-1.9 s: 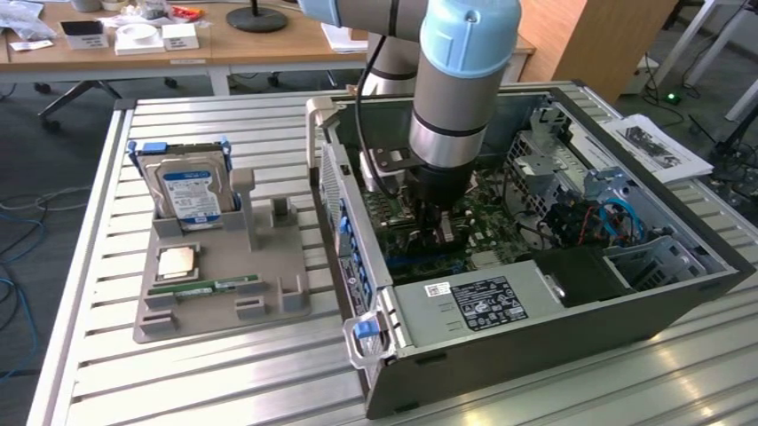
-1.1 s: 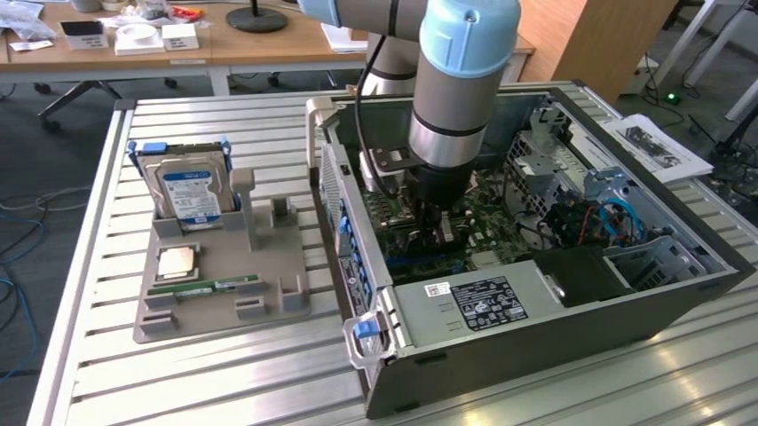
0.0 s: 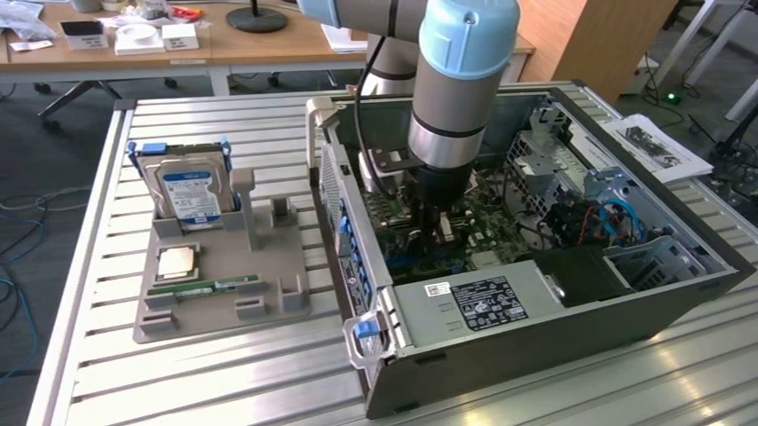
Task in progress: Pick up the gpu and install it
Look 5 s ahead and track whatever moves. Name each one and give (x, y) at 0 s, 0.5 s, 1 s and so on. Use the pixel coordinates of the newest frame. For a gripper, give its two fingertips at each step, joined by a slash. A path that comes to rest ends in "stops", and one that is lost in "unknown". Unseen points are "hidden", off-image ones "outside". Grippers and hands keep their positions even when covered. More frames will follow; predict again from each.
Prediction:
gripper: (417, 233)/(425, 254) (417, 228)/(426, 252) (420, 219)/(429, 244) (422, 210)/(432, 234) (425, 199)/(435, 224) (427, 191)/(438, 216) (428, 189)/(439, 214) (428, 189)/(439, 214) (428, 189)/(439, 214) (429, 192)/(437, 211) (431, 198)/(435, 206)

